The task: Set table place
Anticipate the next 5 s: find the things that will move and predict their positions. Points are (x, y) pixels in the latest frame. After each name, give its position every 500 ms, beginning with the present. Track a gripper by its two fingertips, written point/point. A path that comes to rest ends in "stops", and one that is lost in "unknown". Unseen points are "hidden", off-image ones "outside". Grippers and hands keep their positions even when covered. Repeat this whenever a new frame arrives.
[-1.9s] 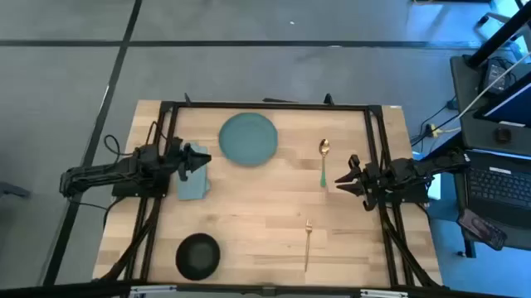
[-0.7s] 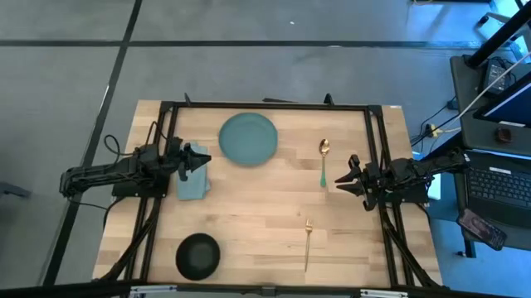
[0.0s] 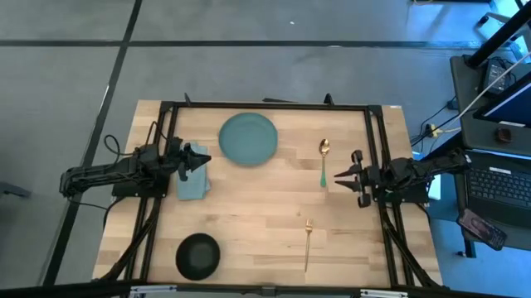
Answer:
robot's left gripper: (212, 159)/(212, 159) (212, 158)/(212, 158) (207, 149)/(206, 149) (201, 120)/(201, 121) (220, 96)/(219, 98) (226, 91)/(226, 95) (245, 102)/(245, 106) (255, 107)/(255, 111) (268, 117)/(270, 120) (263, 158)/(265, 161) (261, 161)/(264, 167)
robot's right gripper: (335, 181)/(334, 176) (335, 180)/(334, 176) (345, 158)/(344, 156) (353, 132)/(352, 128) (338, 115)/(338, 109) (321, 120)/(322, 114) (312, 125)/(313, 119) (310, 128)/(311, 123) (309, 129)/(310, 124) stops

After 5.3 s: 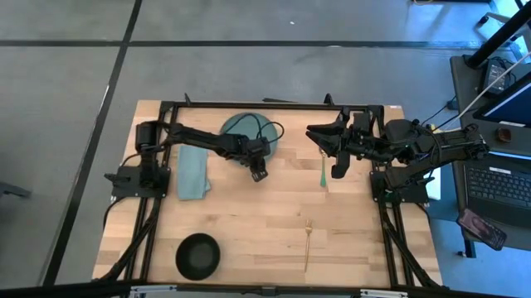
teal plate: (248, 138) (246, 140) (254, 153) (262, 167) (268, 178) stops
black bowl: (197, 257) (197, 257) (197, 257) (197, 257) (197, 257) (197, 257) (197, 257) (197, 257) (197, 257) (200, 255) (223, 232)
robot's left gripper: (259, 160)/(262, 166) (261, 162)/(261, 162) (275, 191)/(275, 191) (272, 202)/(272, 203) (276, 202)/(276, 207) (256, 186)/(257, 194) (232, 202)/(235, 209) (197, 232)/(197, 239) (197, 228)/(197, 235) (202, 230)/(202, 237) (219, 222)/(219, 222)
robot's right gripper: (307, 133)/(308, 127) (306, 134)/(307, 129) (306, 134)/(307, 129) (306, 135)/(307, 130) (306, 136)/(306, 131) (304, 144)/(305, 139) (313, 134)/(314, 129) (321, 133)/(322, 128) stops

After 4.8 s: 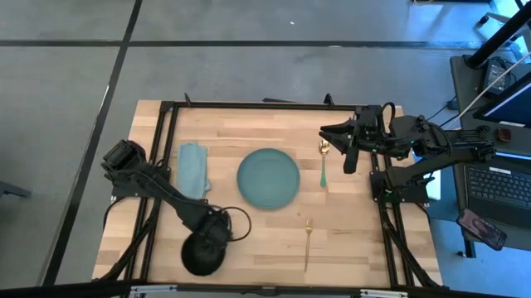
black bowl: (203, 252) (251, 201) (266, 172) (269, 177) stops
robot's left gripper: (206, 231)/(206, 232) (245, 182)/(245, 182) (257, 160)/(257, 160) (258, 169)/(258, 169) (262, 168)/(263, 170) (275, 150)/(278, 155) (291, 134)/(294, 140) (286, 124)/(290, 130) (286, 128)/(288, 135) stops
robot's right gripper: (320, 133)/(321, 129) (320, 133)/(321, 129) (320, 137)/(321, 132) (320, 136)/(321, 132) (314, 139)/(316, 135) (323, 145)/(326, 141) (330, 183)/(332, 182) (326, 222)/(329, 221) (314, 222)/(317, 220) stops

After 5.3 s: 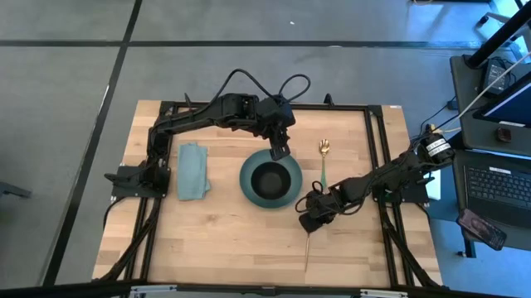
gold fork: (308, 244) (307, 243) (306, 242) (305, 242) (304, 242) (303, 242) (301, 239) (300, 233) stops
robot's left gripper: (286, 131)/(288, 138) (286, 131)/(289, 138) (287, 137)/(289, 144) (284, 139)/(286, 145) (283, 139)/(286, 146) (283, 139)/(286, 146) (283, 136)/(285, 143) (282, 136)/(284, 143) (277, 142)/(279, 149) stops
robot's right gripper: (312, 227)/(315, 226) (320, 240)/(324, 239) (309, 244)/(313, 244) (307, 242)/(311, 242) (304, 242)/(308, 242) (302, 241)/(306, 241) (303, 239)/(304, 239) (310, 226)/(310, 226) (296, 227)/(301, 226) stops

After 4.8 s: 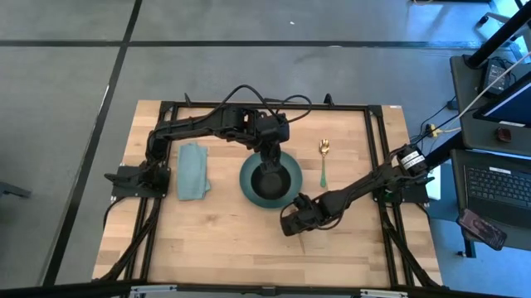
gold fork: (299, 230) (299, 230) (299, 230) (298, 230) (296, 230) hidden (320, 172) (315, 174) (311, 178) stops
robot's left gripper: (275, 145)/(277, 152) (275, 145)/(278, 151) (275, 143)/(277, 150) (275, 143)/(277, 150) (275, 144)/(277, 151) (261, 132)/(264, 139) (253, 114)/(257, 121) (253, 111)/(257, 117) stops
robot's right gripper: (297, 228)/(302, 227) (297, 230)/(302, 228) (297, 230)/(301, 228) (297, 229)/(298, 229) (295, 228)/(295, 228) (324, 207)/(325, 207) (316, 183)/(317, 183) (316, 174)/(316, 175) (311, 177)/(311, 177) stops

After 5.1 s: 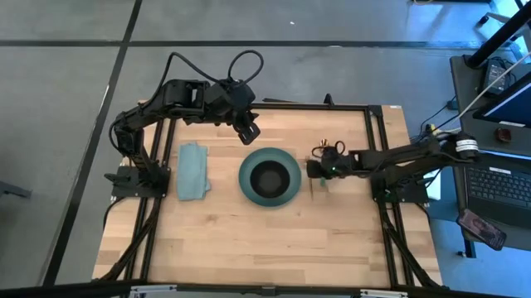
gold spoon with green handle: (324, 162) (324, 162) (324, 162) (328, 163) (333, 164) (339, 165) (337, 165) (337, 164) (323, 156) (310, 179) (290, 190)
robot's left gripper: (253, 109)/(257, 115) (252, 109)/(257, 116) (252, 109)/(257, 116) (252, 109)/(257, 115) (252, 109)/(257, 115) (253, 109)/(257, 115) (253, 109)/(257, 115) (252, 105)/(256, 112) (248, 98)/(253, 105) (231, 74)/(236, 80) (222, 63)/(228, 69)
robot's right gripper: (309, 172)/(313, 172) (328, 162)/(332, 162) (321, 159)/(325, 159) (315, 160)/(319, 160) (330, 163)/(335, 163) (337, 161)/(341, 160) (336, 163)/(341, 162) (335, 162)/(335, 162) (321, 154)/(322, 154) (306, 178)/(307, 178) (289, 192)/(289, 192)

